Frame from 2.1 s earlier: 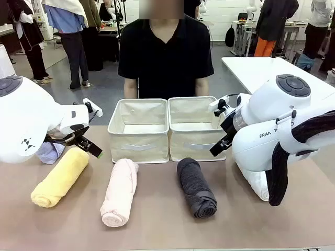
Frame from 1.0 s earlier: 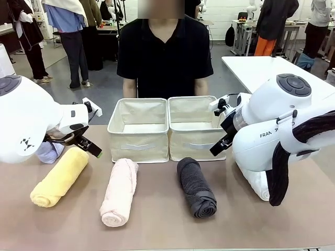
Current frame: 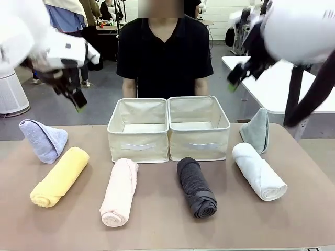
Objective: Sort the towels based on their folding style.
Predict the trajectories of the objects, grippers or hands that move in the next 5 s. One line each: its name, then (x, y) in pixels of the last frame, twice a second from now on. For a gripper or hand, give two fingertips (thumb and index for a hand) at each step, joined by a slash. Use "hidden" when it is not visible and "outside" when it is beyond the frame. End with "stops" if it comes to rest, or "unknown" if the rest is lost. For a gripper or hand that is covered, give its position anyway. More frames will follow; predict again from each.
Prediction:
hand on the right: outside outside outside outside outside outside outside outside outside (178, 99)/(185, 105) (183, 147)/(204, 157)
robot's left gripper: (82, 109)/(64, 92) (78, 79)/(55, 62) (80, 80)/(58, 63) (58, 62)/(48, 57) outside outside outside stops
robot's right gripper: (254, 76)/(231, 87) (258, 60)/(233, 72) (259, 54)/(233, 67) (273, 50)/(251, 61) (298, 61)/(303, 59) (327, 64)/outside outside outside stops

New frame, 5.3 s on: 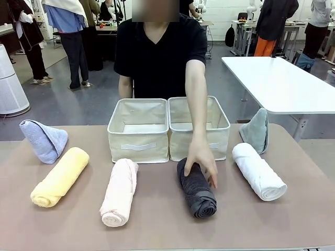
dark gray rolled towel: (197, 188) (201, 166) (206, 126) (203, 92) (192, 106) (192, 116) (193, 121) stops
blue triangle-folded towel: (46, 141) (46, 141) (46, 141) (46, 141) (46, 141) (46, 141) (46, 141) (46, 141) (46, 142) (46, 142) (36, 135)
hand on the right: (186, 175)/(216, 188) (192, 154)/(218, 165) (200, 118)/(209, 131) (200, 88)/(191, 103) (188, 98)/(183, 113) (186, 113)/(182, 125) (184, 110)/(181, 121) (181, 98)/(180, 104) (180, 90)/(180, 95) outside outside
robot's left gripper: outside outside (13, 90)/outside (36, 120)/(11, 121) (38, 126)/(14, 126) (39, 127)/(15, 128) (45, 129)/(18, 132) (45, 136)/(25, 138) (42, 135)/(30, 136) (41, 136)/(34, 137) (32, 130)/(27, 130)

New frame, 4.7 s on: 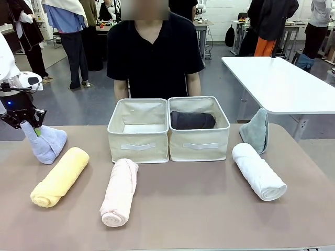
pink rolled towel: (120, 192) (120, 192) (120, 192) (120, 192) (120, 192) (120, 192) (120, 192) (113, 151) (152, 68) (185, 86) (193, 106)
blue triangle-folded towel: (46, 142) (29, 131) (13, 120) (16, 112) (48, 99) (10, 135) (1, 142) (3, 138) (6, 128) (54, 99) (97, 91)
hand on the right: outside outside outside (170, 78)/(167, 84) (128, 125)/(125, 136) (114, 170)/(130, 190) (110, 181)/(136, 205) (112, 133)/(124, 161) (159, 60)/(142, 77) (188, 76)/(177, 91) (192, 96)/(185, 111)
robot's left gripper: (40, 135)/(34, 136) (20, 120)/(14, 120) outside outside (39, 89)/(34, 87) outside outside outside outside (44, 82)/(41, 79) (92, 74)/(90, 72)

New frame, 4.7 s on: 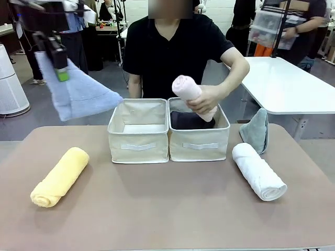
pink rolled towel: (194, 98) (193, 111) (193, 119) (194, 124) stops
blue triangle-folded towel: (76, 92) (111, 91) (119, 95) (119, 102) (126, 107) (133, 112) (130, 124) (129, 127) (127, 131) (126, 134) (126, 134)
hand on the right: (193, 87)/(186, 102) (191, 103)/(185, 117) (188, 110)/(185, 124) (184, 115)/(186, 130) (187, 120)/(186, 132) (190, 125)/(186, 133) (188, 123)/(185, 133) (190, 114)/(187, 124) (191, 104)/(190, 115) (189, 85)/(189, 93) outside
robot's left gripper: (68, 79)/(65, 76) (105, 76)/(103, 73) (109, 79)/(107, 77) (110, 88)/(109, 86) (119, 94)/(119, 92) (126, 101)/(126, 98) (125, 114)/(125, 112) (125, 128)/(125, 126) (123, 134)/(125, 127) (125, 133)/(127, 124) (125, 132)/(128, 122)

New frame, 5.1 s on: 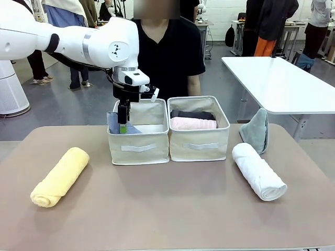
yellow rolled towel: (60, 177) (60, 177) (60, 177) (60, 177) (60, 177) (60, 176) (61, 172) (61, 168) (74, 100) (109, 92) (149, 103)
hand on the left: outside outside outside outside outside (131, 86)/(126, 89) (105, 120)/(92, 121) (79, 154)/(58, 153) (87, 93)/(56, 100) (118, 87)/(95, 96) (153, 100)/(143, 108)
robot's left gripper: (125, 132)/(128, 122) (120, 100)/(120, 89) (57, 89)/(58, 77) outside outside outside outside outside outside stops
robot's right gripper: outside outside outside outside outside outside outside outside outside outside outside/(333, 50)

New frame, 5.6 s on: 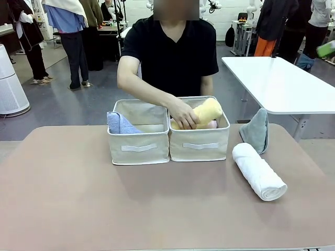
yellow rolled towel: (197, 116) (193, 131) (193, 135) stops
gray-green triangle-folded towel: (256, 132) (256, 132) (256, 132) (256, 132) (255, 133) (255, 133) (255, 132) (255, 132) (256, 128) (256, 124) (256, 120)
hand on the left: (195, 115)/(199, 122) (194, 126)/(199, 131) (195, 125)/(202, 130) (164, 93)/(168, 94) (141, 80)/(143, 82) (135, 78)/(136, 82) (143, 78)/(144, 83) (149, 76)/(150, 80) (160, 79)/(162, 85) (173, 85)/(175, 91) (183, 89)/(186, 95)
robot's right gripper: (326, 56)/(316, 54) (289, 94)/(269, 96) (291, 90)/(270, 91) (281, 99)/(258, 102) (287, 109)/(262, 112) (280, 111)/(255, 112) (277, 101)/(252, 100) (271, 113)/(248, 112) (257, 126)/(257, 126) (260, 124)/(257, 124) (277, 103)/(271, 103)

